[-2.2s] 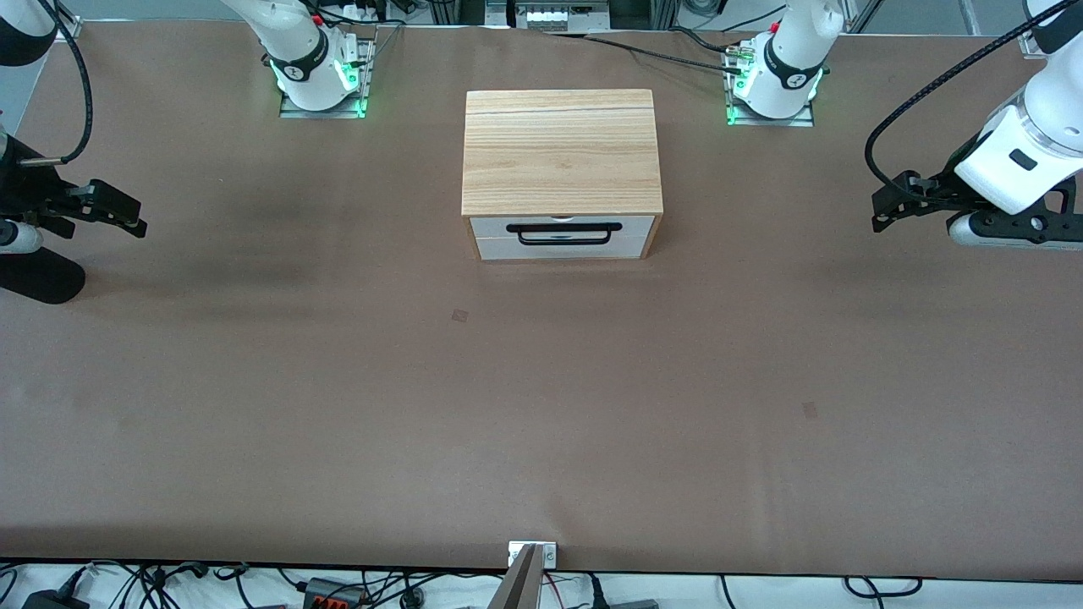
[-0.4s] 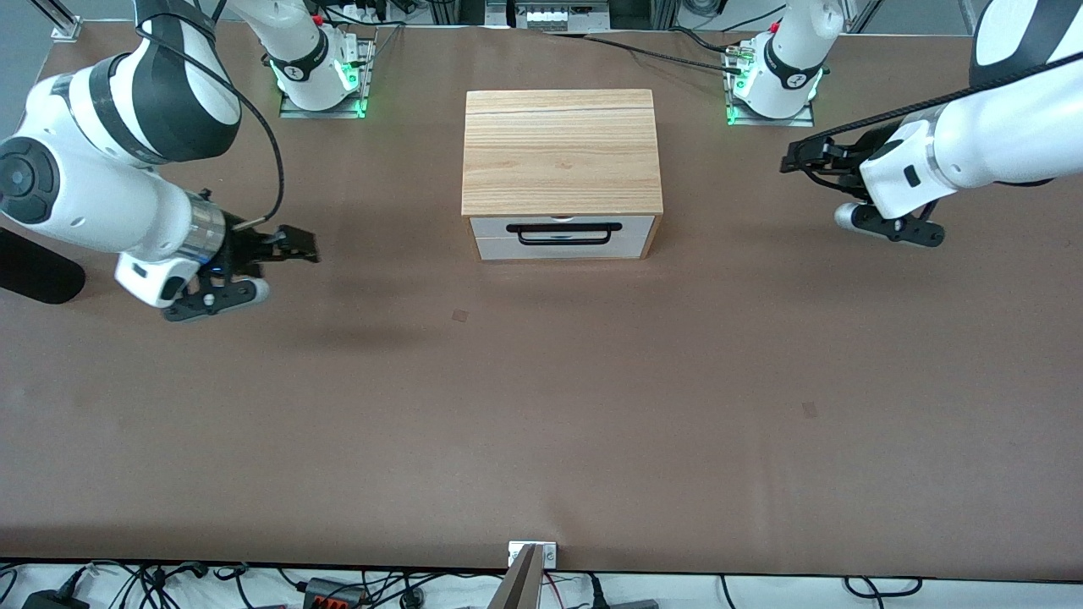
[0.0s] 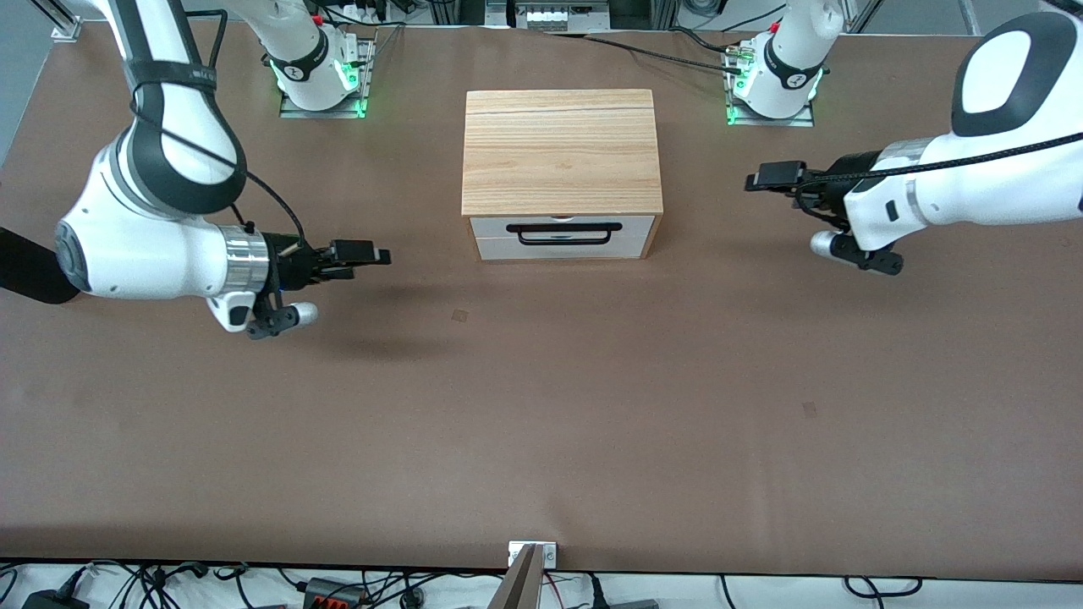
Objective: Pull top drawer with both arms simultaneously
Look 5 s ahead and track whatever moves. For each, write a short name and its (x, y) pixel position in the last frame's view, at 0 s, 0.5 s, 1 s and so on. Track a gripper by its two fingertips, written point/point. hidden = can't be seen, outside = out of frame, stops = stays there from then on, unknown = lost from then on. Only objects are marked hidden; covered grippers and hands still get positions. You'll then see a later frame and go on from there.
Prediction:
wooden drawer with white front and black handle: (562, 184) (562, 184) (562, 184) (562, 184) (562, 184) (562, 184) (562, 184) (562, 184) (562, 184) (562, 190) (563, 211)
robot's left gripper: (749, 183)/(793, 199) (687, 225)/(717, 249) (649, 260)/(656, 282) (626, 248)/(624, 268) (605, 247)/(604, 258) (601, 251)/(600, 259) (598, 244)/(597, 251) (596, 237)/(594, 245) (595, 239)/(594, 243) (595, 241)/(594, 245) (598, 263)/(597, 267)
robot's right gripper: (351, 272)/(386, 258) (416, 269)/(428, 251) (483, 258)/(482, 233) (527, 245)/(527, 223) (530, 244)/(531, 222) (532, 259)/(533, 235) (529, 252)/(532, 229) (536, 241)/(538, 233) (538, 238)/(539, 233) (538, 240)/(539, 236) (540, 264)/(540, 260)

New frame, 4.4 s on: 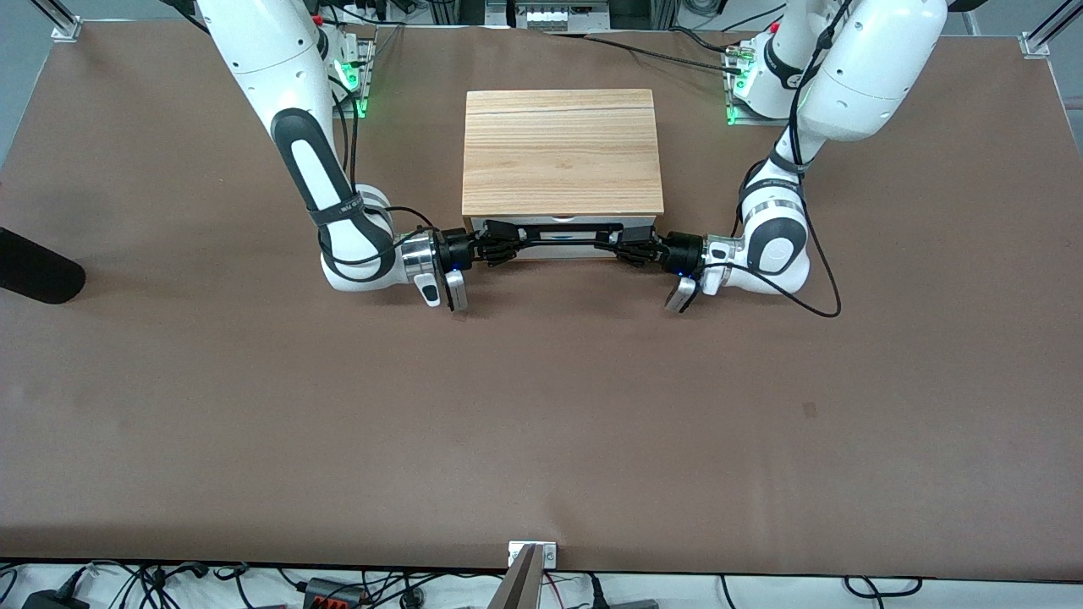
wooden drawer with white front and black handle: (562, 184) (563, 205) (563, 225) (563, 239) stops
robot's left gripper: (595, 239)/(594, 243) (597, 255)/(596, 259) (599, 285)/(598, 288) (600, 300)/(599, 303) (619, 306)/(614, 317) (638, 307)/(633, 320) (677, 311)/(688, 325) (730, 299)/(764, 315) (809, 276)/(858, 295) (888, 229)/(953, 242) (882, 206)/(951, 210)
robot's right gripper: (538, 238)/(539, 234) (540, 255)/(540, 251) (540, 284)/(540, 280) (541, 300)/(542, 296) (534, 312)/(536, 301) (527, 319)/(529, 300) (503, 328)/(511, 311) (423, 333)/(444, 321) (325, 319)/(358, 309) (263, 331)/(309, 331) (136, 320)/(197, 320)

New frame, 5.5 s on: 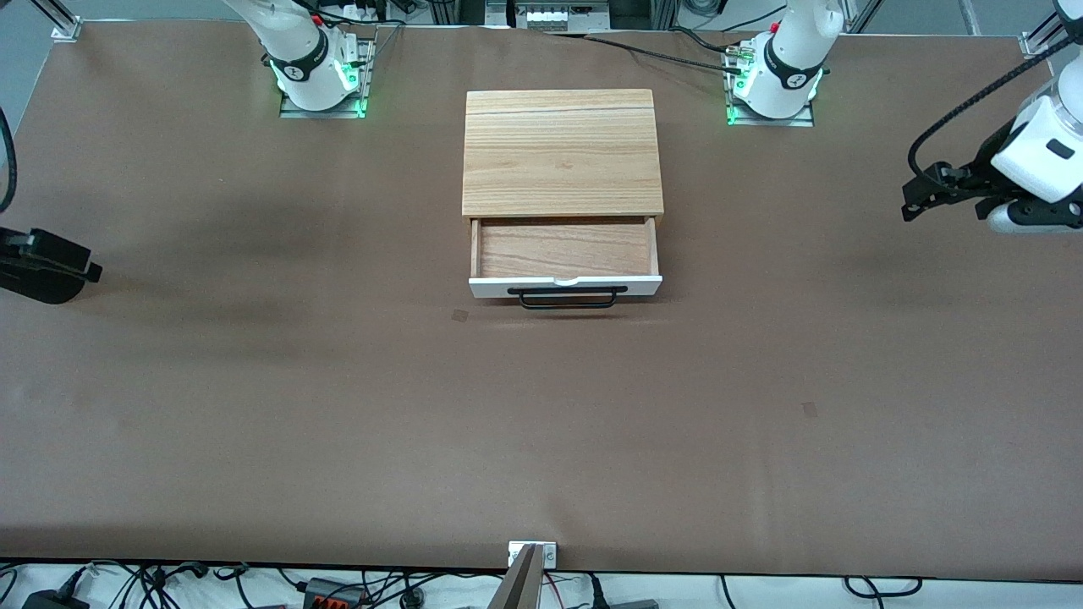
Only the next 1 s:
robot's left gripper: (906, 216)/(973, 215) (889, 199)/(957, 200) (887, 199)/(955, 200)
robot's right gripper: (28, 270)/(96, 274) (47, 242)/(113, 245) (63, 226)/(127, 229)

